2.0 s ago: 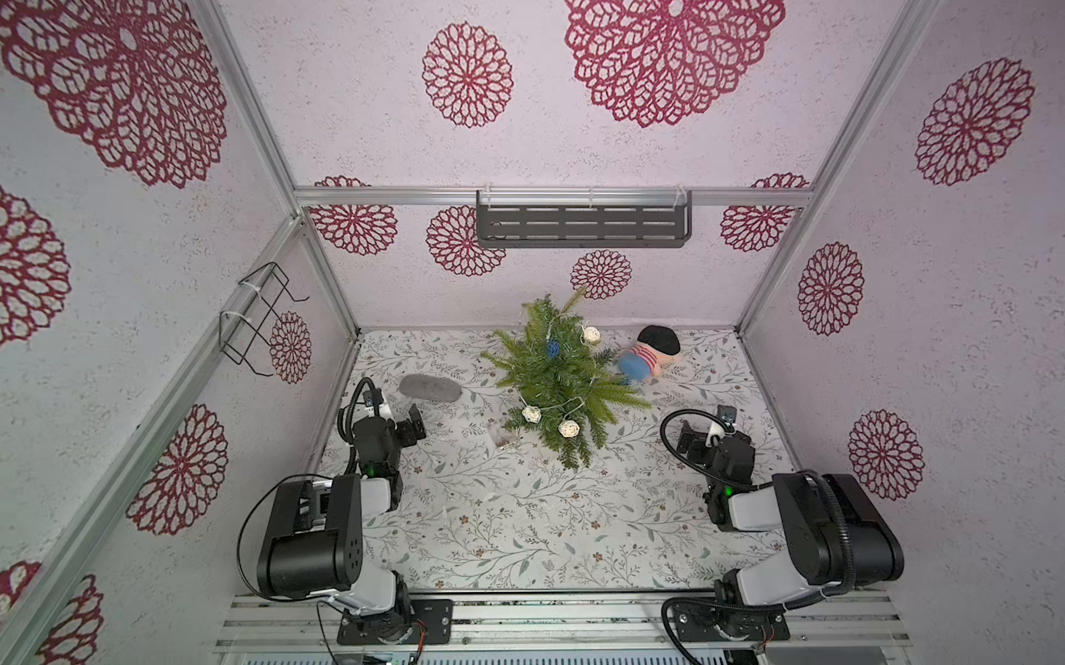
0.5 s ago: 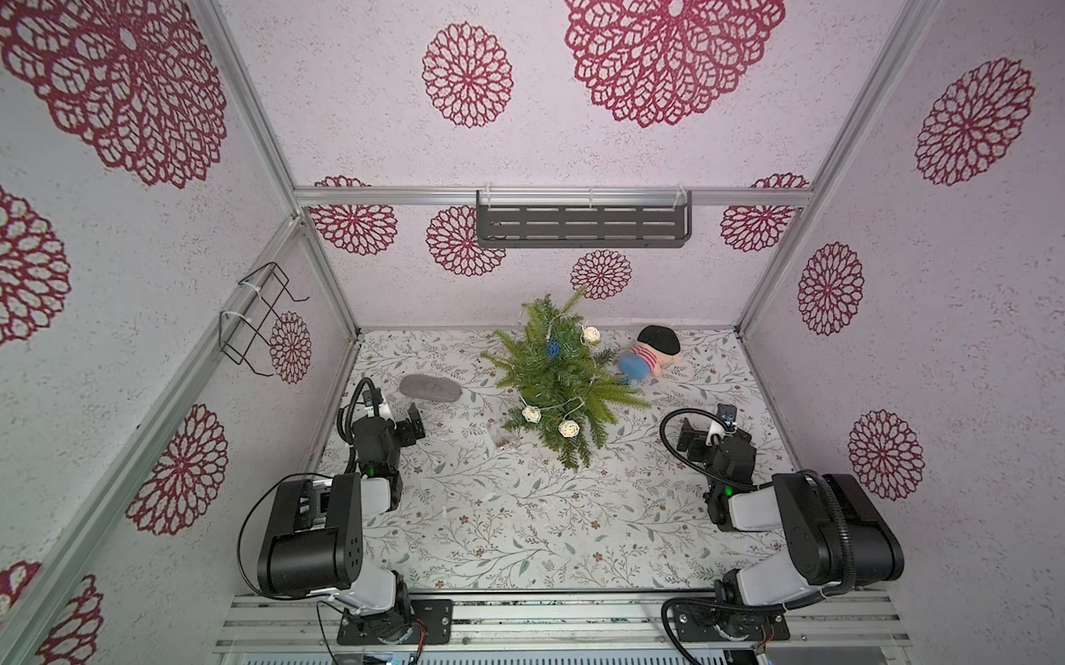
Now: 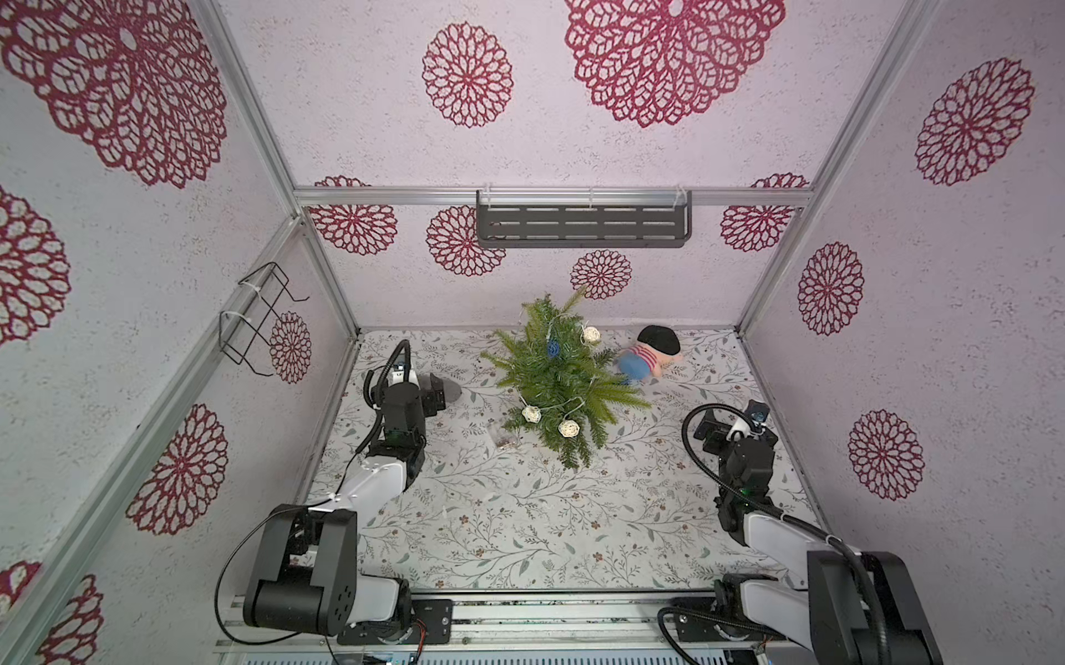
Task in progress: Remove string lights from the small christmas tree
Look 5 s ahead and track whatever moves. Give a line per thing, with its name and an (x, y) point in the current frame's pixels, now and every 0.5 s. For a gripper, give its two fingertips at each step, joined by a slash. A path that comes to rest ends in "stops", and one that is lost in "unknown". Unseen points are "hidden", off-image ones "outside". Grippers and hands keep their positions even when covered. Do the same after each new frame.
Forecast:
robot's left gripper: (385, 382)/(429, 377) (403, 389)/(444, 380) (465, 372)/(494, 377) (512, 336)/(541, 338) (544, 337)/(567, 336) (539, 338)/(563, 336) (540, 347)/(565, 344) (541, 346)/(563, 344) (545, 344)/(558, 342) (544, 340)/(555, 339) (543, 322)/(554, 322)
robot's right gripper: (709, 408)/(754, 421) (689, 391)/(725, 401) (673, 370)/(700, 371) (658, 366)/(681, 362) stops

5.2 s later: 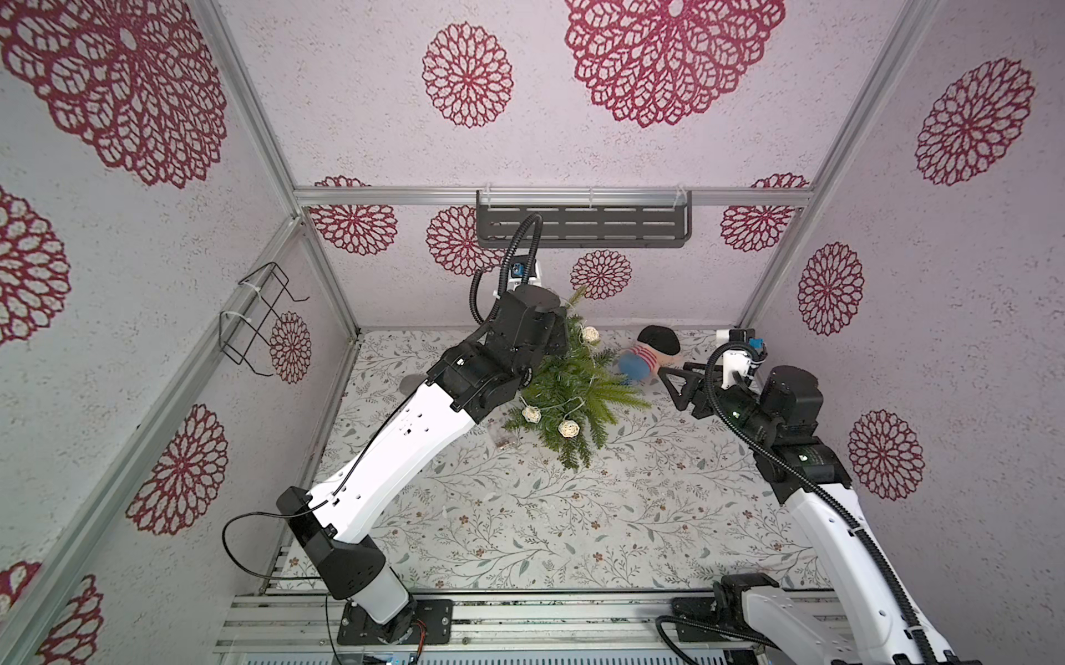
robot's left gripper: (542, 312)/(553, 311) (553, 292)/(565, 292) (567, 270)/(578, 270) (575, 261)/(586, 262) (583, 265)/(593, 266) (580, 264)/(597, 266) (565, 294)/(603, 300) (515, 332)/(556, 335) (497, 381)/(533, 381) (494, 400)/(529, 398) (487, 421)/(520, 417)
robot's right gripper: (659, 370)/(683, 366) (656, 357)/(679, 353) (636, 326)/(655, 318) (605, 306)/(615, 298) (593, 293)/(598, 289) (591, 292)/(592, 291) (594, 292)/(595, 291) (606, 290)/(607, 290) (613, 301)/(614, 301) (627, 334)/(628, 333) (592, 377)/(592, 376)

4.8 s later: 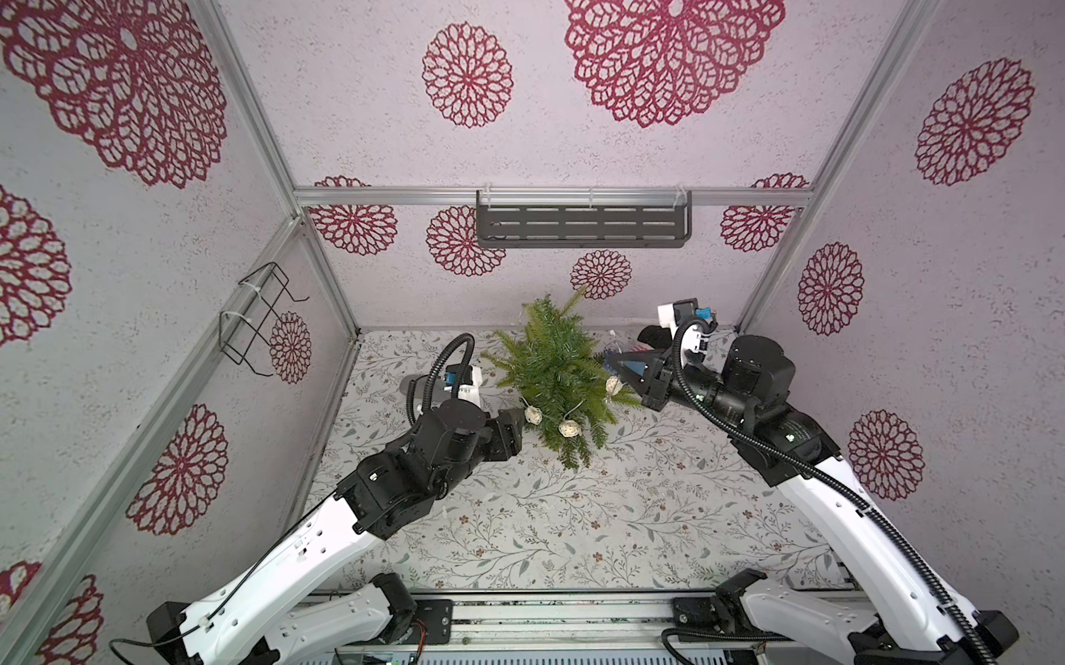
string lights with woven balls: (571, 401) (552, 418) (535, 427) (531, 429) (539, 432) (541, 432) (541, 432) (541, 434) (530, 434) (515, 439) (501, 444)
robot's left gripper: (489, 416)/(523, 413) (492, 424)/(525, 418) (497, 426)/(526, 417) (507, 415)/(533, 405) (515, 411)/(533, 403) (513, 405)/(530, 398) (514, 393)/(525, 388) (516, 389)/(518, 388) (505, 381)/(506, 380) (495, 374)/(496, 373) (481, 369)/(482, 369)
robot's right gripper: (609, 359)/(609, 358) (565, 401)/(565, 401) (522, 423)/(523, 422) (521, 423)/(521, 422) (539, 427)/(540, 426) (541, 427)/(542, 426) (541, 428)/(542, 427) (541, 429)/(542, 428) (529, 429)/(530, 428) (509, 443)/(510, 442) (488, 459)/(489, 458)

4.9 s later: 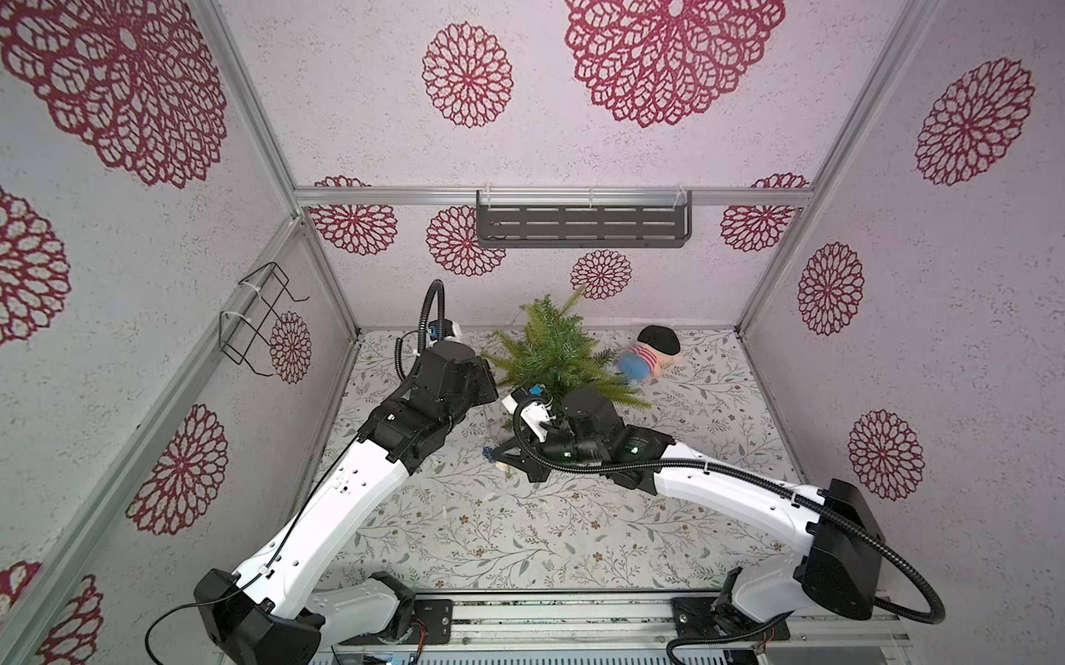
string lights with woven balls: (504, 444) (494, 443) (494, 437) (502, 417) (509, 398) (502, 393) (500, 385) (504, 371) (505, 362) (513, 351) (517, 346)
robot's left gripper: (481, 370)/(483, 369) (475, 365)/(477, 364) (474, 362)/(476, 362) (469, 333)/(471, 333) (475, 311)/(477, 311) (456, 313)/(458, 313) (455, 293)/(457, 294) (460, 270)/(462, 270) (468, 250)/(470, 250) (477, 239)/(479, 240) (491, 227)/(493, 228)
robot's right gripper: (492, 456)/(493, 455) (467, 474)/(476, 458) (493, 455)/(507, 433) (541, 406)/(560, 388) (562, 381)/(584, 366) (586, 363)/(609, 351) (596, 356)/(619, 345) (602, 351)/(624, 340) (602, 347)/(624, 337) (601, 347)/(622, 337) (602, 317)/(621, 310)

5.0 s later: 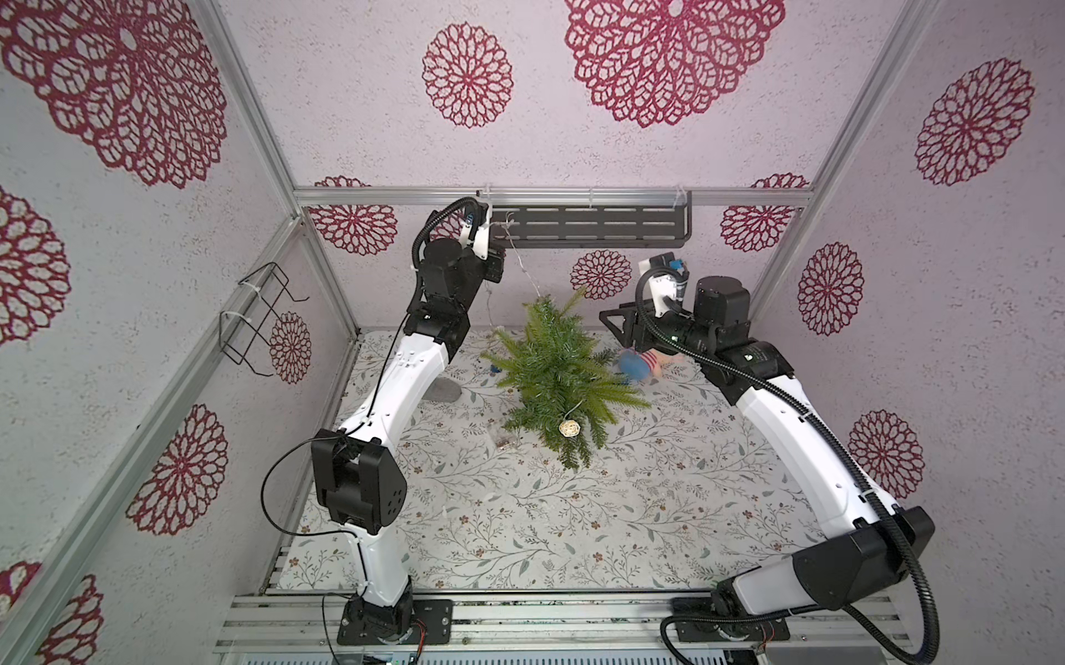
string lights with woven balls: (517, 346) (524, 342) (536, 341) (544, 341) (549, 341) (553, 342) (567, 352) (576, 358) (577, 363) stops
robot's left gripper: (492, 226)/(493, 227) (507, 221)/(509, 222) (540, 224)/(542, 225) (554, 218)/(555, 219) (561, 223)/(563, 224) (561, 222)/(562, 223) (557, 228)/(558, 229) (548, 246)/(557, 251) (534, 248)/(563, 262) (514, 255)/(546, 269) (483, 274)/(520, 283)
robot's right gripper: (602, 314)/(621, 308) (598, 289)/(616, 284) (582, 274)/(599, 268) (573, 267)/(591, 262) (568, 261)/(585, 258) (575, 268)/(586, 267) (585, 272)/(586, 272) (590, 256)/(591, 256) stops

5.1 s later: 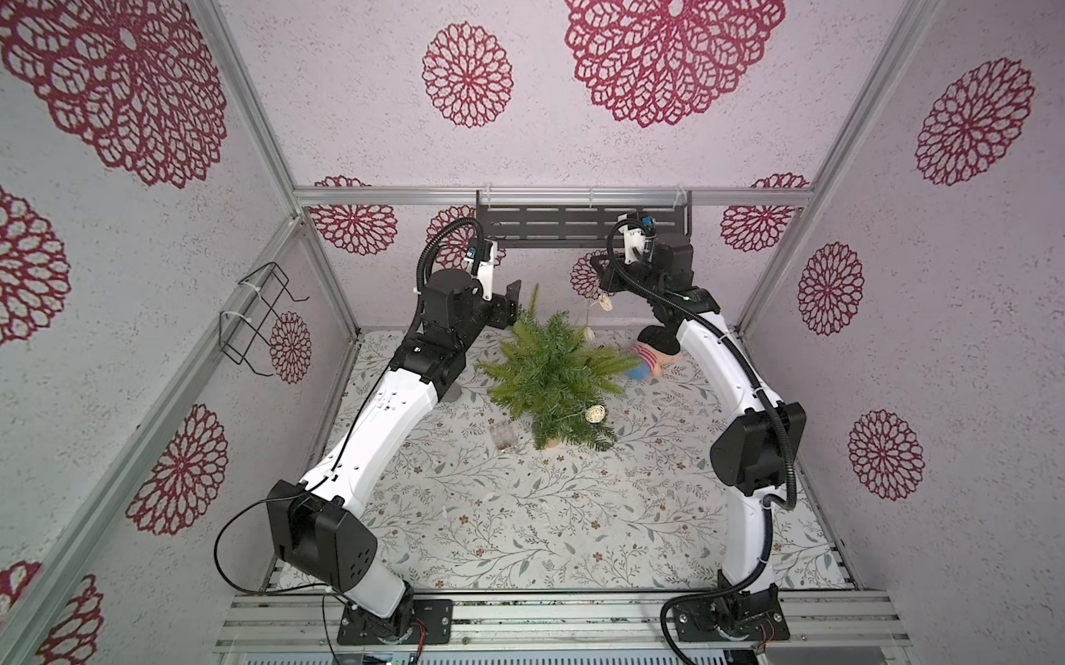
string lights with woven balls: (579, 367) (579, 367) (579, 367) (584, 365) (594, 362) (604, 362) (610, 364) (617, 373) (619, 383) (617, 390) (616, 406)
robot's left gripper: (480, 274)/(518, 283) (475, 266)/(520, 275) (463, 266)/(511, 273) (450, 302)/(497, 308) (466, 350)/(507, 355) (473, 367)/(510, 370) (477, 372)/(512, 375) (478, 381)/(512, 382) (477, 389)/(511, 389) stops
robot's right gripper: (592, 259)/(593, 259) (591, 259)/(592, 259) (592, 259)/(593, 259) (601, 253)/(602, 252) (624, 236)/(625, 236) (643, 236)/(644, 236) (655, 226)/(656, 226) (666, 226)/(667, 226) (672, 260)/(673, 260) (701, 333)/(703, 333) (686, 360)/(707, 363)

